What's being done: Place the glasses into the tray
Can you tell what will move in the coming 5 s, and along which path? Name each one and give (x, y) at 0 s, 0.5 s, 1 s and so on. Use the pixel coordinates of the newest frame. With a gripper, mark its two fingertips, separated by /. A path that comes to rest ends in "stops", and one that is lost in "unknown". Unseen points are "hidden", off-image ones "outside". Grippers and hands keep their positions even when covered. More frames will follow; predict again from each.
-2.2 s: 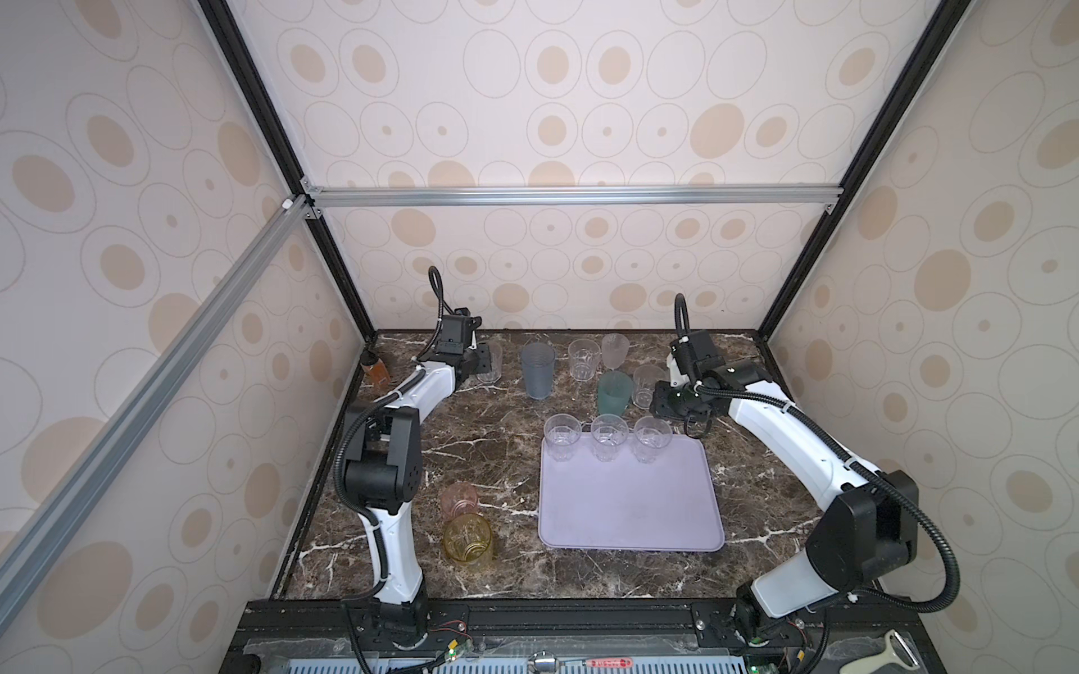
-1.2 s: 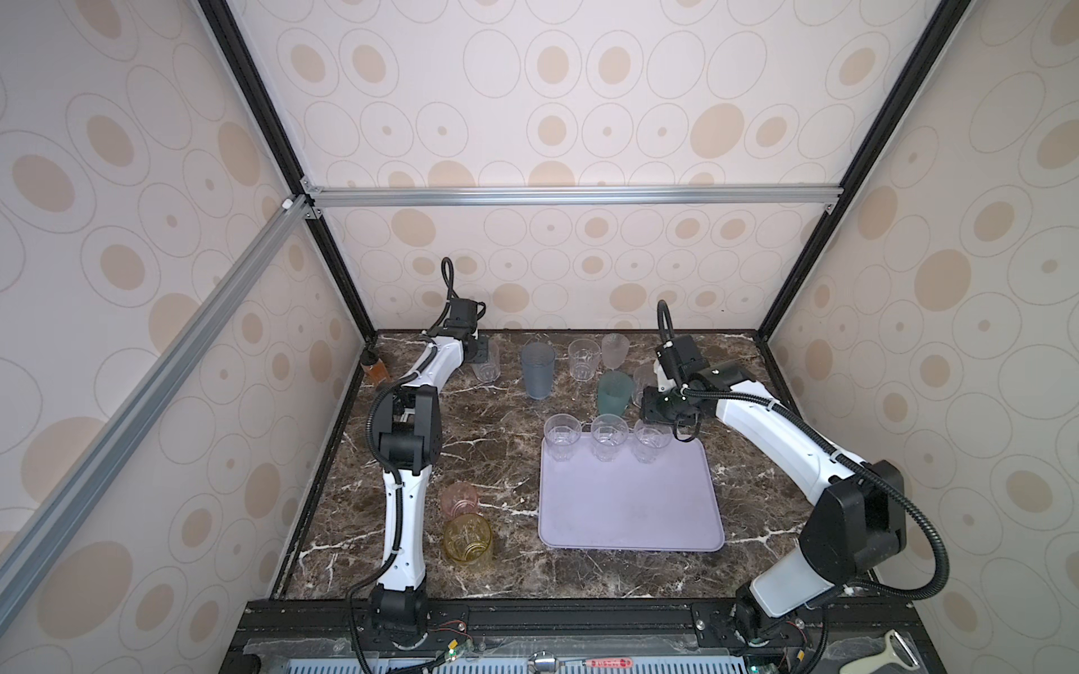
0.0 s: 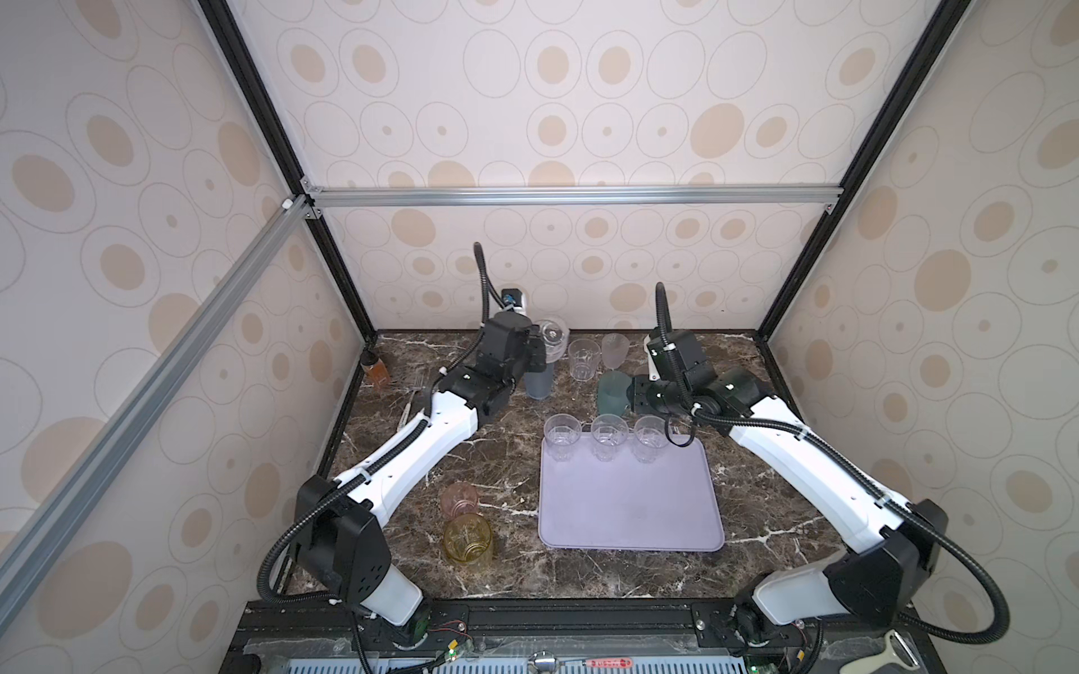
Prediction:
clear faceted glass: (548, 339) (604, 382) (624, 392) (639, 394) (670, 401) (709, 429) (696, 439) stops
robot's left gripper: (526, 335)/(529, 335) (593, 382)/(594, 382) (612, 383)/(614, 384) (621, 386)/(633, 388) (615, 369)/(634, 373) (592, 391)/(612, 398) (584, 389)/(605, 396) (580, 391)/(602, 398) (580, 390)/(602, 397) (580, 392)/(602, 400) (560, 382)/(589, 391)
robot's right gripper: (629, 390)/(644, 391) (634, 378)/(654, 378) (636, 387)/(650, 386) (659, 389)/(659, 389) (695, 388)/(695, 388) (735, 436)/(735, 437) (717, 442)/(718, 442) (711, 441)/(712, 441) (709, 437)/(711, 437) (703, 437)/(715, 440) (708, 407)/(723, 412)

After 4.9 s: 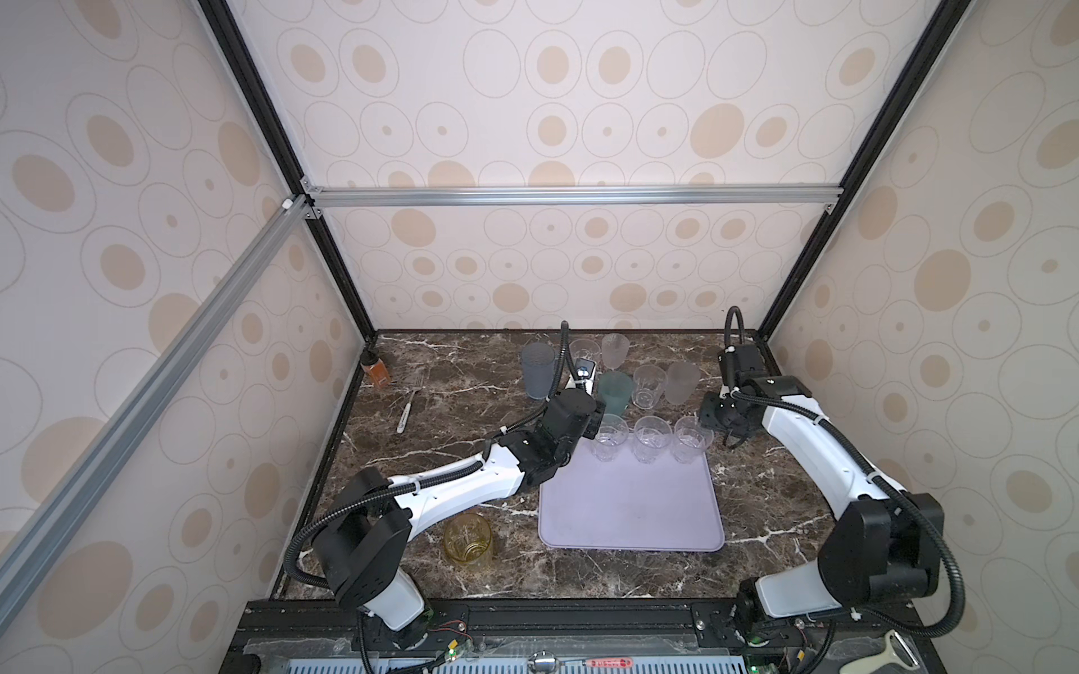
clear faceted glass: (649, 384) (649, 384) (649, 385) (647, 386) (646, 387) (647, 382) (649, 374) (651, 366) (617, 405) (583, 443) (561, 467)
robot's left gripper: (570, 386)/(598, 394) (514, 375)/(544, 382) (515, 393)/(544, 397) (519, 396)/(548, 400) (521, 397)/(549, 400) (522, 397)/(549, 400) (522, 399)/(549, 401) (526, 394)/(554, 397) (511, 403)/(540, 405) (502, 413)/(531, 415) (497, 415)/(527, 417)
robot's right gripper: (708, 417)/(724, 422) (681, 386)/(694, 393) (661, 389)/(672, 398) (658, 382)/(669, 392) (658, 386)/(665, 392) (659, 390)/(660, 390) (669, 367)/(669, 368) (673, 366)/(674, 366) (617, 432)/(617, 432) (589, 466)/(589, 466) (577, 457)/(578, 457)

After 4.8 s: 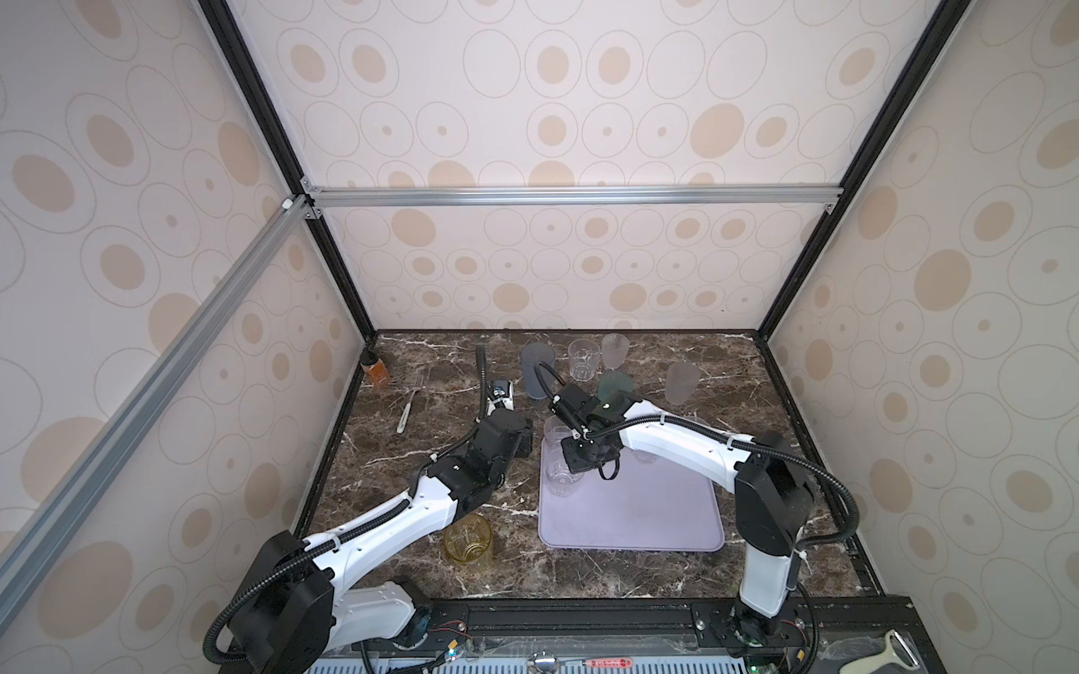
robot's left gripper: (498, 415)/(527, 417) (498, 414)/(527, 416) (499, 414)/(528, 415) (501, 415)/(530, 416) (502, 415)/(531, 417) (503, 415)/(531, 417) (503, 415)/(531, 417) (503, 414)/(532, 416) (519, 385)/(550, 392) (547, 360)/(581, 375) (545, 369)/(578, 382)
robot's right gripper: (578, 460)/(579, 460) (578, 454)/(579, 453) (575, 459)/(576, 459) (576, 459)/(577, 459) (581, 463)/(582, 462) (580, 462)/(581, 462) (579, 462)/(580, 461) (568, 457)/(582, 453) (607, 380)/(624, 381) (606, 345)/(620, 350) (597, 347)/(609, 351)

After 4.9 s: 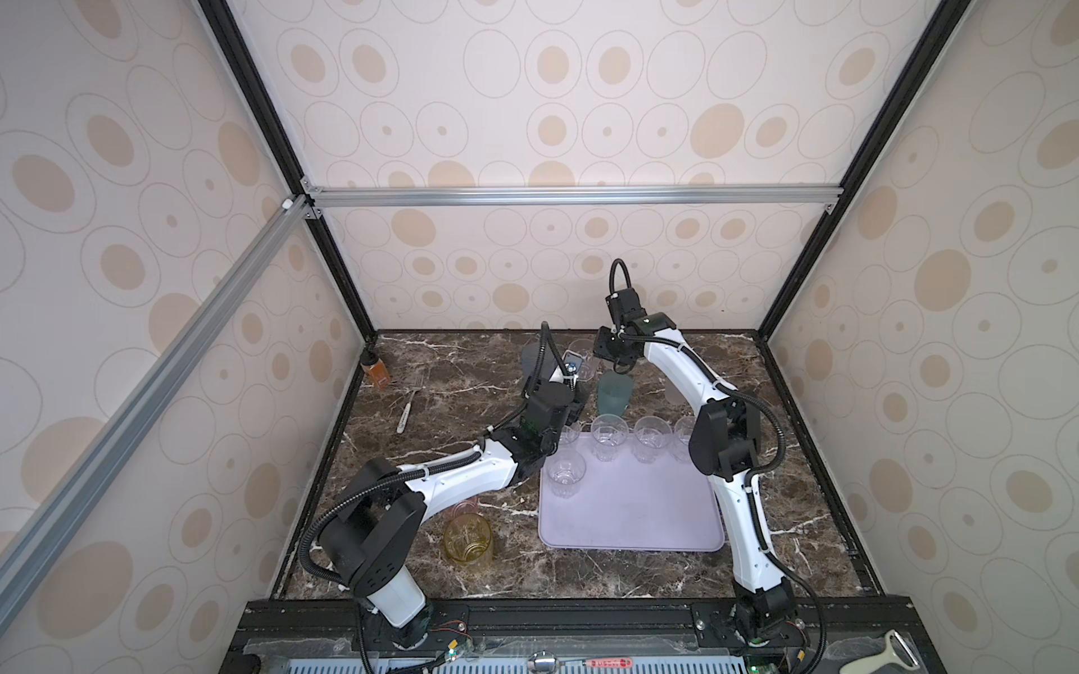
clear faceted glass: (583, 359) (583, 359) (584, 350) (595, 340) (610, 375) (616, 435) (613, 473) stops
robot's left gripper: (545, 369)/(578, 383) (548, 372)/(580, 385) (548, 372)/(579, 386) (547, 351)/(581, 360) (535, 365)/(569, 370) (537, 396)/(567, 402) (540, 401)/(570, 407) stops
robot's right gripper: (597, 345)/(610, 350) (595, 352)/(602, 355) (599, 353)/(600, 353) (614, 323)/(616, 323) (631, 373)/(632, 374) (630, 446)/(631, 446) (633, 469)/(634, 468) (626, 469)/(627, 468) (624, 467)/(626, 466) (623, 466)/(628, 465) (619, 443)/(630, 442)

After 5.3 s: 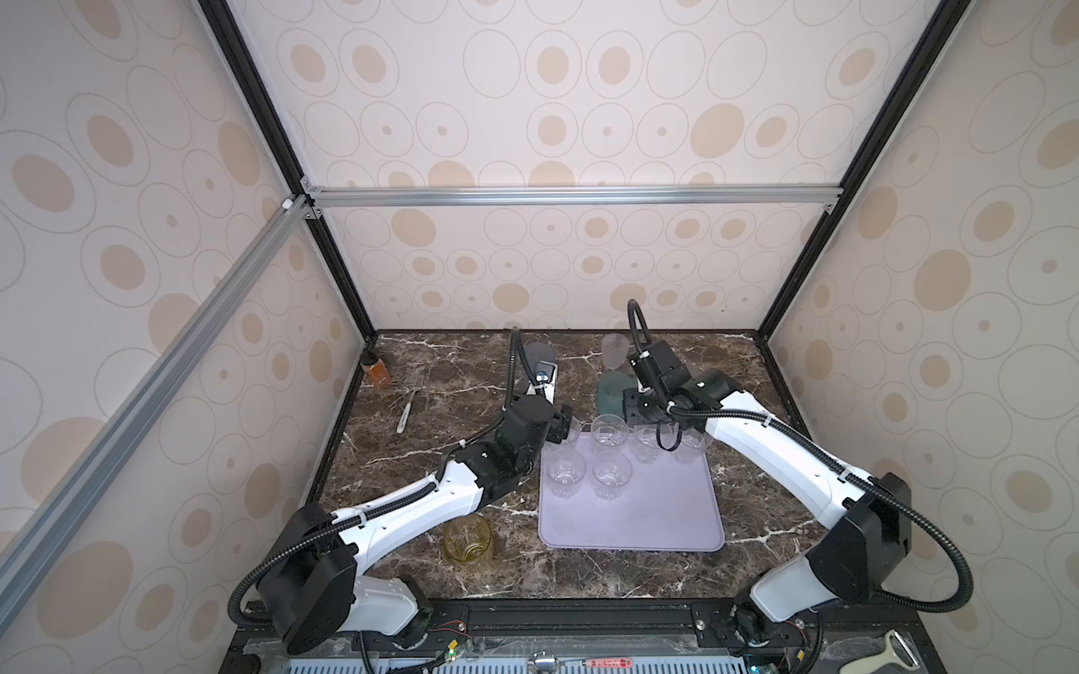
robot's left gripper: (535, 390)/(568, 399) (537, 382)/(574, 394) (555, 387)/(590, 400) (556, 386)/(592, 399) (546, 383)/(587, 395) (528, 382)/(574, 389) (547, 378)/(590, 391) (557, 368)/(600, 384) (561, 370)/(601, 387) (595, 378)/(629, 402) (596, 380)/(630, 404)
robot's right gripper: (628, 406)/(641, 405) (648, 381)/(660, 383) (648, 383)/(661, 386) (645, 390)/(657, 392) (643, 402)/(655, 405) (647, 399)/(659, 402) (651, 397)/(664, 400) (688, 380)/(701, 385) (703, 372)/(717, 378) (699, 375)/(712, 381) (694, 371)/(704, 376)

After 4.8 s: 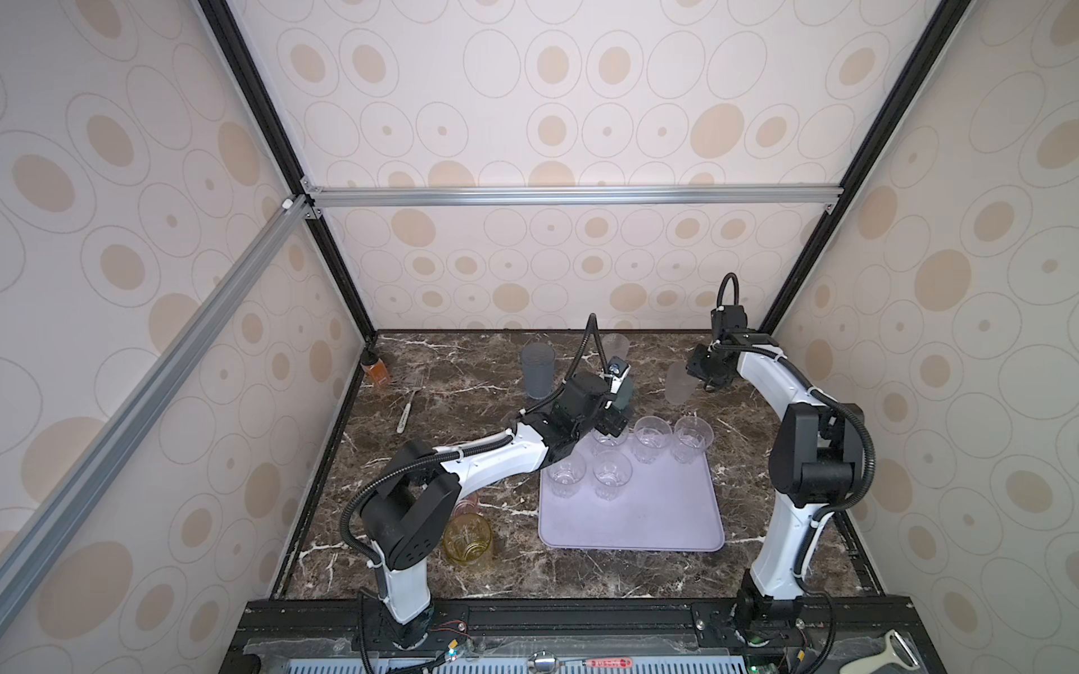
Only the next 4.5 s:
frosted glass: (681, 382) (679, 382) (693, 363) (688, 417) (681, 482) (661, 476) stops
robot's left gripper: (597, 380)/(630, 404) (595, 381)/(629, 406) (591, 382)/(626, 406) (590, 383)/(625, 405) (590, 414)/(623, 435) (589, 417)/(623, 439) (588, 420)/(621, 442) (588, 421)/(621, 443) (587, 421)/(620, 442) (573, 409)/(610, 432)
robot's right gripper: (695, 366)/(707, 372) (697, 375)/(700, 376) (714, 363)/(715, 363) (738, 402)/(739, 403) (698, 484)/(698, 484) (679, 474)/(679, 474) (673, 466)/(673, 467) (675, 468)/(676, 468) (671, 470)/(680, 471) (662, 397)/(677, 398)

